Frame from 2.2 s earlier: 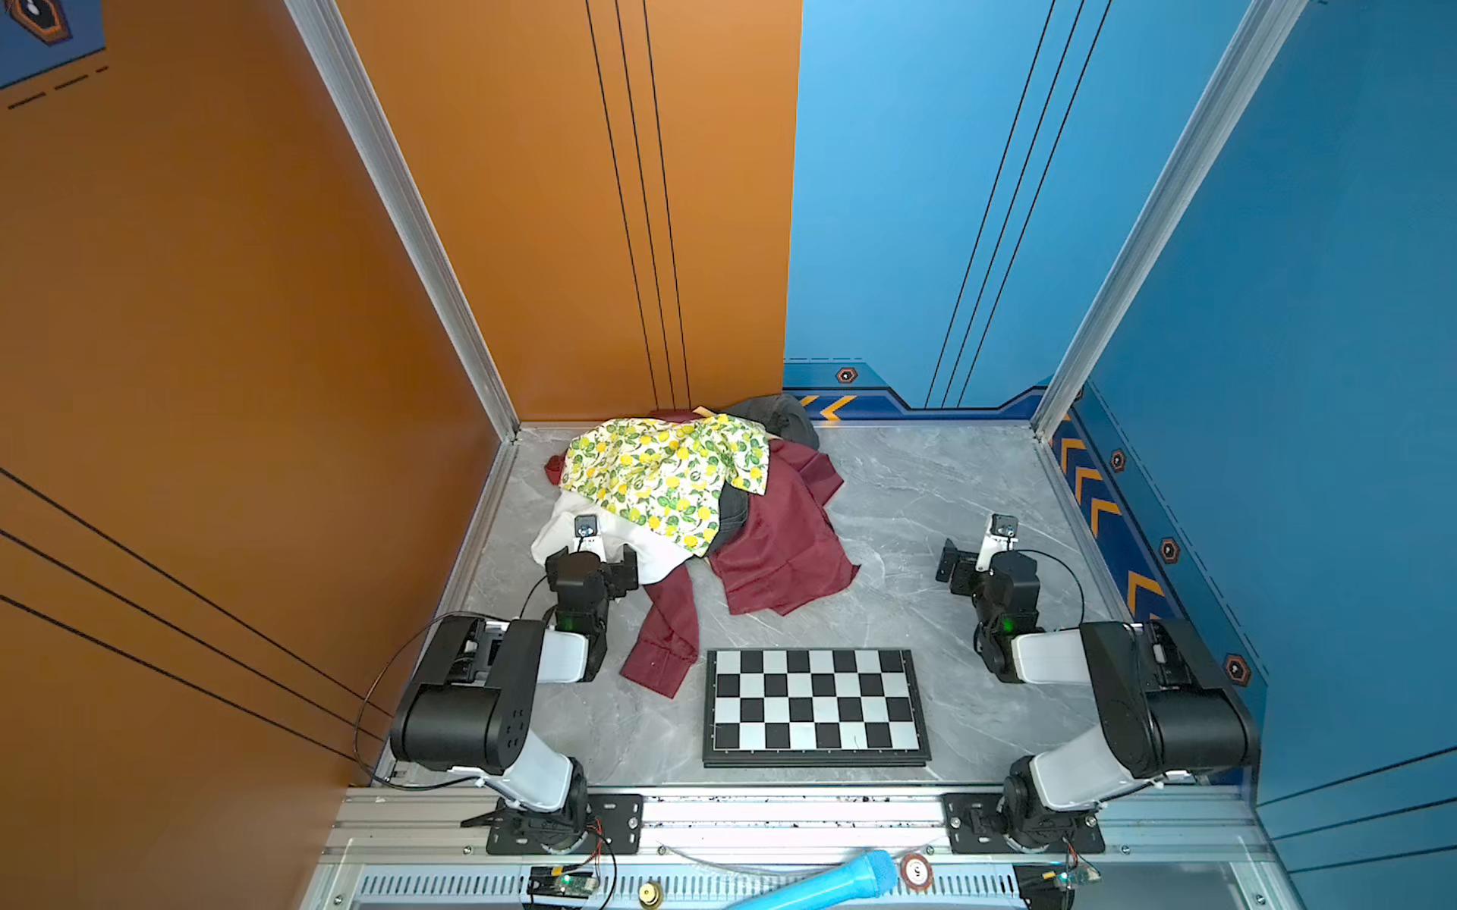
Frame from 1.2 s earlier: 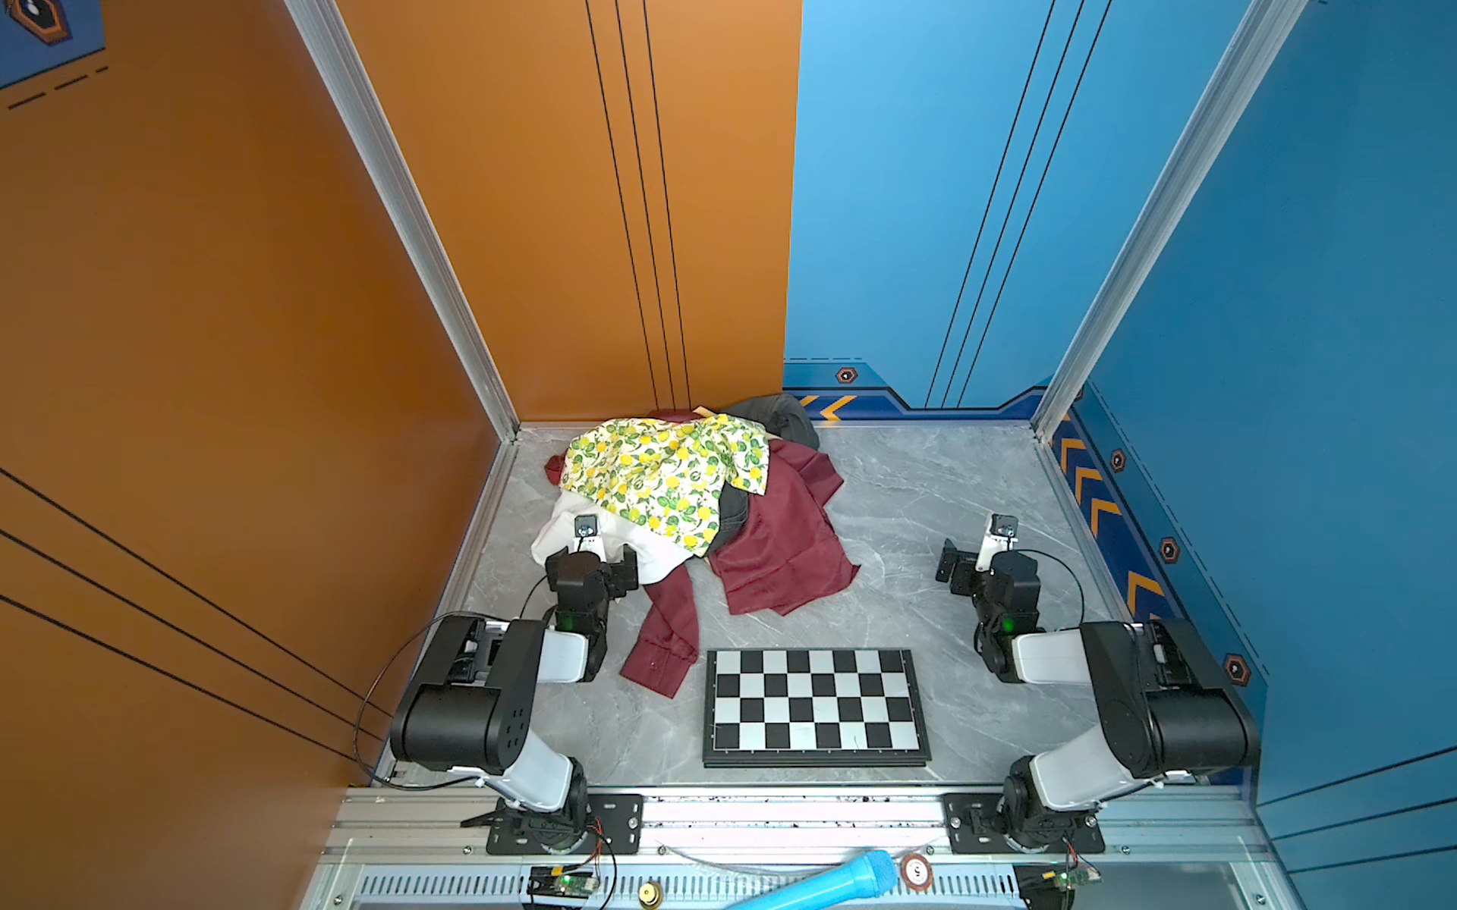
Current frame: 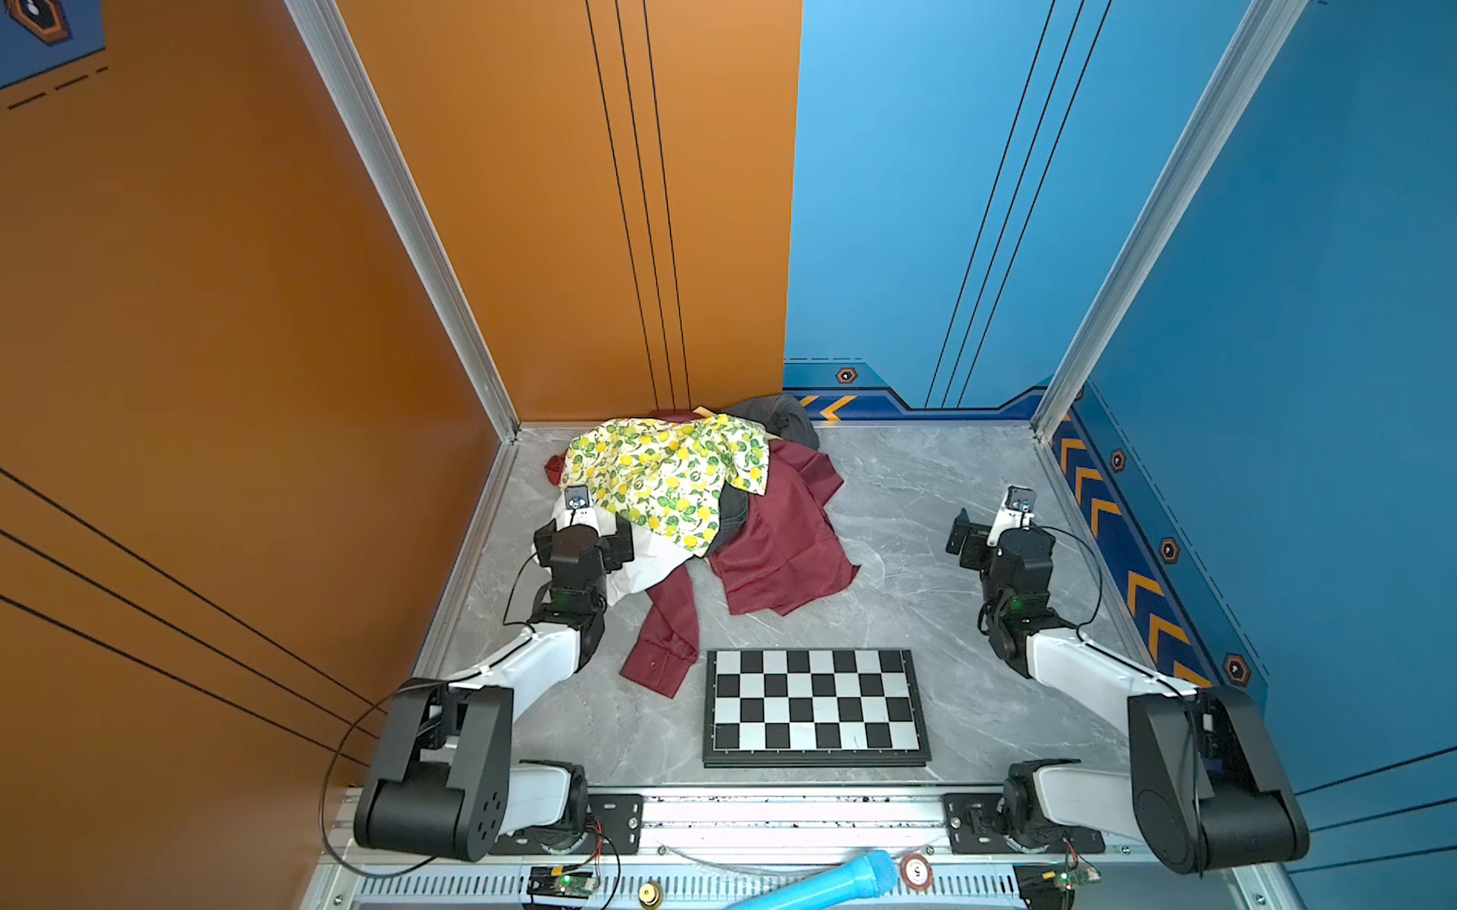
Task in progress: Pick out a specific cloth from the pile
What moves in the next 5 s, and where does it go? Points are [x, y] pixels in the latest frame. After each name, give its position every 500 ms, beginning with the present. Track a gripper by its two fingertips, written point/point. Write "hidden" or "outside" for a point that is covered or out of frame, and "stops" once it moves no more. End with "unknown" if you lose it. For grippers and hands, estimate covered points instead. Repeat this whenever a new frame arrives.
robot's left gripper: [556, 522]/[615, 516] [527, 486]/[587, 466] [543, 509]/[588, 478] [569, 536]/[616, 511] [538, 503]/[579, 474] [542, 488]/[560, 464] [548, 480]/[560, 457] [540, 474]/[549, 451] [550, 469]/[556, 456] [560, 451]/[560, 449] [537, 383]/[538, 382]
robot's right gripper: [963, 512]/[1024, 523] [960, 465]/[1022, 478] [843, 513]/[897, 497] [800, 530]/[847, 511] [781, 534]/[826, 513] [776, 553]/[817, 522] [764, 563]/[800, 524] [741, 560]/[774, 515] [736, 560]/[769, 514] [738, 556]/[772, 512] [742, 548]/[779, 505]

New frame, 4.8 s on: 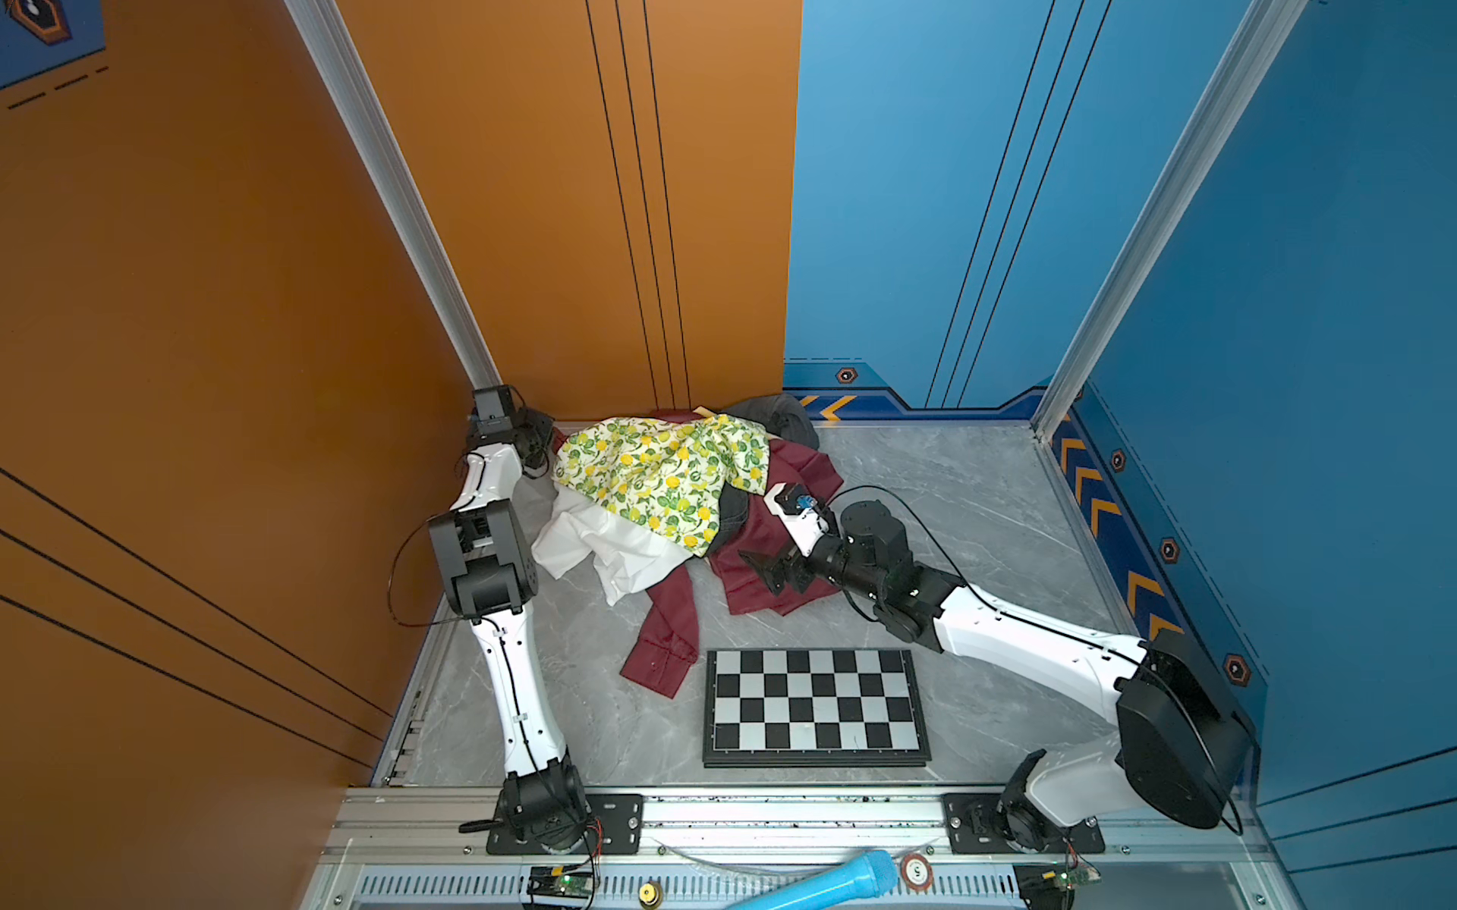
red cloth: [560, 450] [564, 424] [578, 417] [582, 405] [577, 380] [576, 366] [575, 358] [585, 392] [603, 398] [667, 364] [801, 337]
lemon-print cloth: [662, 473] [661, 469] [664, 470] [674, 471] [687, 469] stops
robot's left gripper: [552, 429]/[552, 428] [538, 355]/[538, 353] [567, 371]/[567, 370] [568, 322]/[568, 321] [546, 236]/[547, 235] [539, 210]/[540, 209] [546, 195]/[547, 194] [594, 259]/[595, 258] [563, 270]/[564, 268] [561, 256]/[561, 255] [700, 340]/[703, 339]
robot's right gripper: [740, 552]/[776, 508] [742, 547]/[779, 504] [742, 548]/[780, 504] [743, 547]/[780, 503] [726, 533]/[763, 489] [644, 468]/[683, 425] [587, 460]/[628, 424] [613, 424]/[615, 423] [630, 397]/[631, 397] [692, 295]/[692, 295] [834, 228]/[834, 228]

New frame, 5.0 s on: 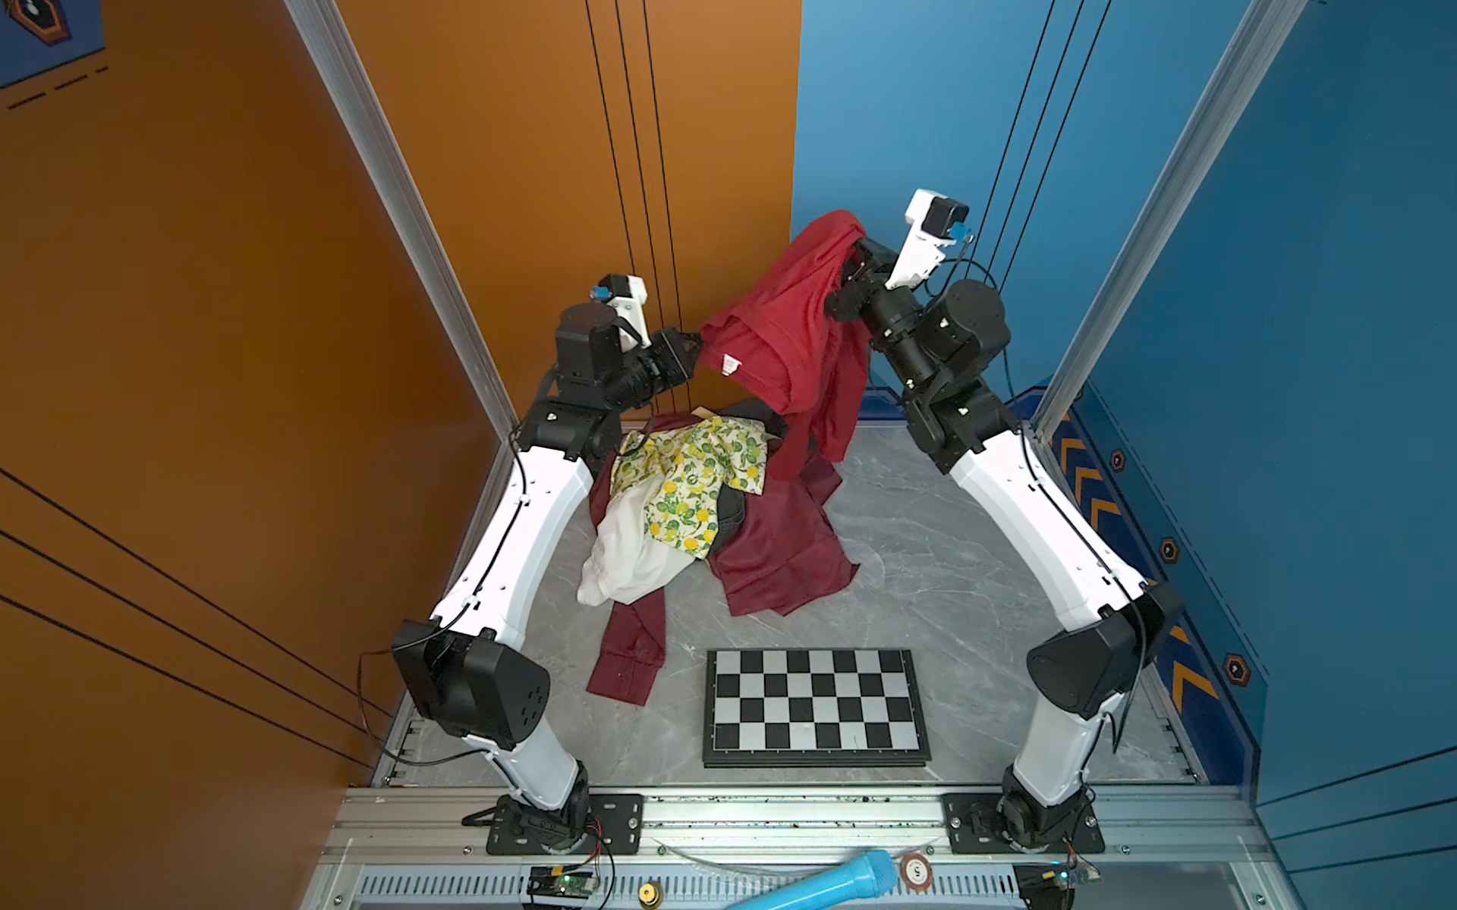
red cloth: [801, 337] [934, 403] [1046, 450] [1002, 441] [1008, 410] [997, 526] [993, 527] [986, 525] [975, 519] [971, 505] [972, 500]
robot's left gripper: [700, 340]/[703, 339] [808, 428]/[846, 432] [844, 484]/[891, 507] [809, 490]/[857, 514] [793, 477]/[842, 493] [795, 487]/[843, 500] [788, 501]/[836, 512] [767, 487]/[816, 494] [712, 491]/[759, 488] [691, 487]/[737, 481] [666, 500]/[717, 494]
robot's right gripper: [834, 228]/[834, 228] [983, 287]/[984, 287] [1096, 347]/[1097, 347] [1054, 334]/[1055, 335] [1072, 340]/[1072, 340] [1054, 465]/[1054, 466] [1029, 467]/[1030, 467] [995, 482]/[996, 482] [977, 479]/[978, 479] [962, 446]/[975, 453] [960, 423]/[1002, 442]

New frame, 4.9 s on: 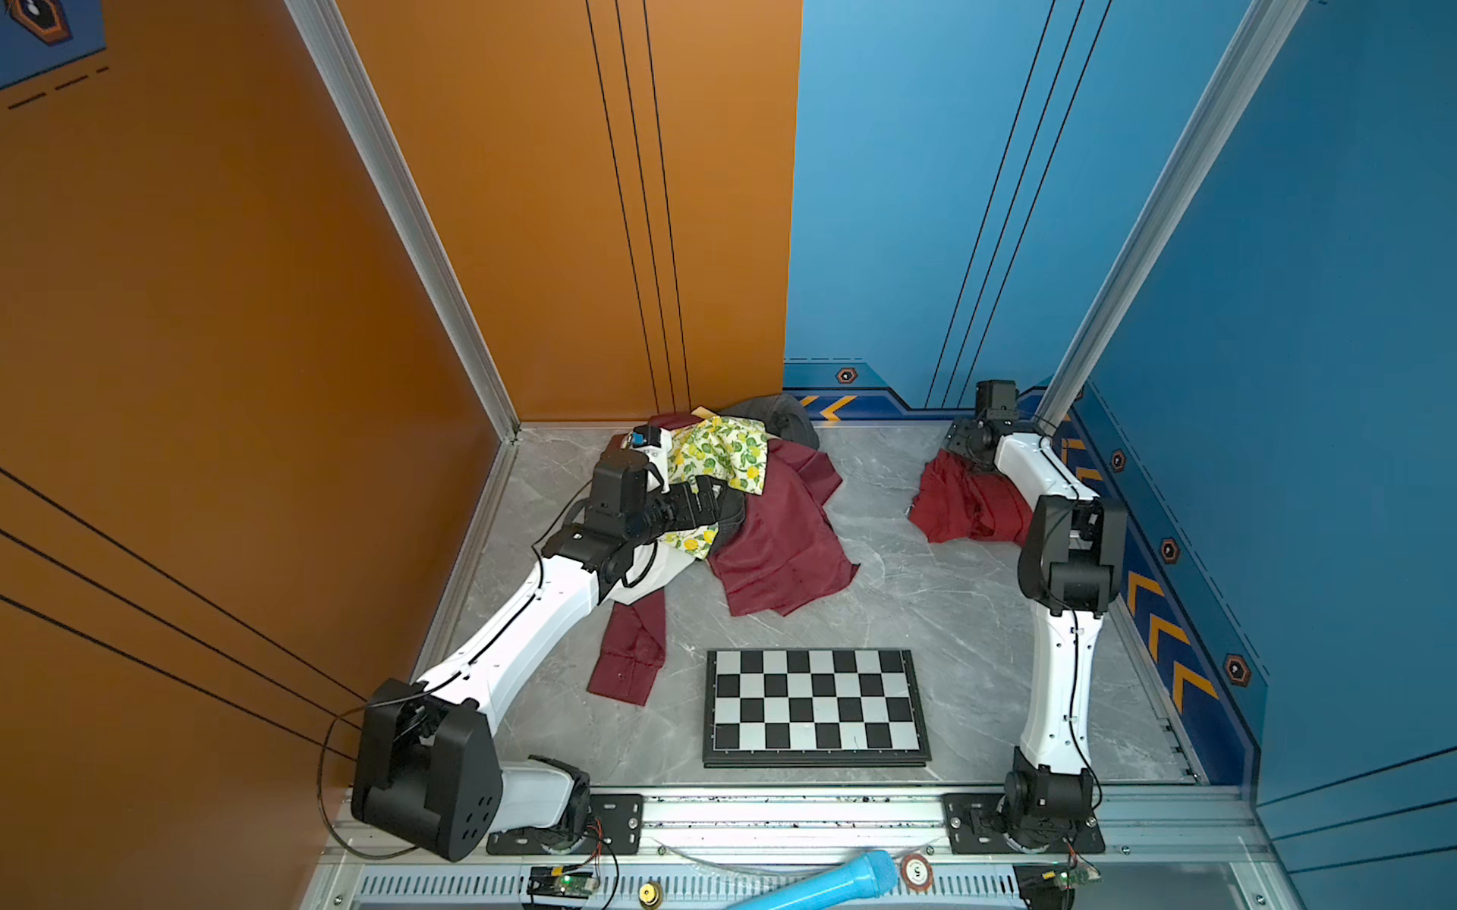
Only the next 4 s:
robot's left gripper: [678, 493]/[726, 486] [630, 526]/[685, 522] [580, 531]/[638, 519] [569, 528]/[625, 519] [560, 544]/[617, 538] stops
robot's right gripper: [955, 438]/[991, 454] [978, 396]/[1030, 416] [964, 437]/[1024, 450] [946, 516]/[1005, 523] [947, 540]/[1005, 547] stops

